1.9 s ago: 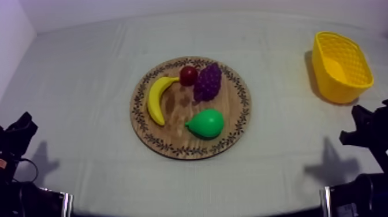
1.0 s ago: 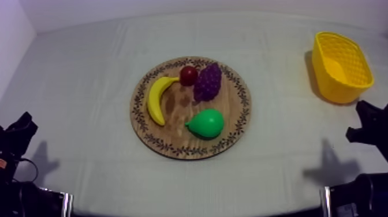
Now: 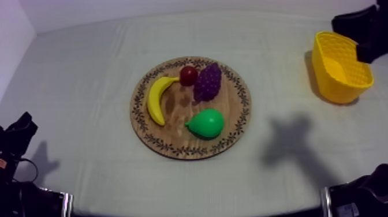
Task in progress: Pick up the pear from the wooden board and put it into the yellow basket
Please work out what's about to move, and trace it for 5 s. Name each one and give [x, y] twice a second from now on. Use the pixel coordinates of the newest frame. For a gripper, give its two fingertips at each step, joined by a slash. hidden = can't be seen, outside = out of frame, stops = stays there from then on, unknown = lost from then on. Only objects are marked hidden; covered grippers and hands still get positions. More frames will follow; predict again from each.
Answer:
green toy pear: [206, 124] [206, 124] [206, 124] [206, 124] [206, 124] [206, 124] [206, 124] [206, 124] [205, 126] [239, 82] [282, 26]
robot's right gripper: [336, 31]/[337, 30] [305, 44]/[308, 41] [284, 84]/[289, 67] [273, 107]/[279, 71] [249, 122]/[254, 79] [227, 127]/[233, 91] [218, 131]/[225, 97] [212, 136]/[218, 102] [210, 138]/[214, 110] [212, 127]/[217, 104] [250, 49]/[265, 30]

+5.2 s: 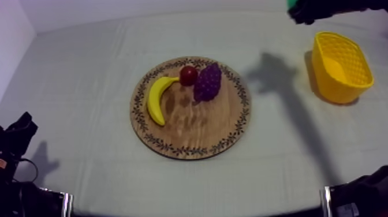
green toy pear: [299, 4] [347, 33] [351, 59] [337, 63] [328, 61] stops
robot's right gripper: [288, 20]/[308, 8] [342, 34]/[362, 38] [341, 55]/[363, 59] [344, 55]/[365, 58] [360, 47]/[363, 48] [367, 67]/[368, 67] [364, 96]/[365, 96] [362, 110]/[362, 110] [355, 115]/[359, 115] stops

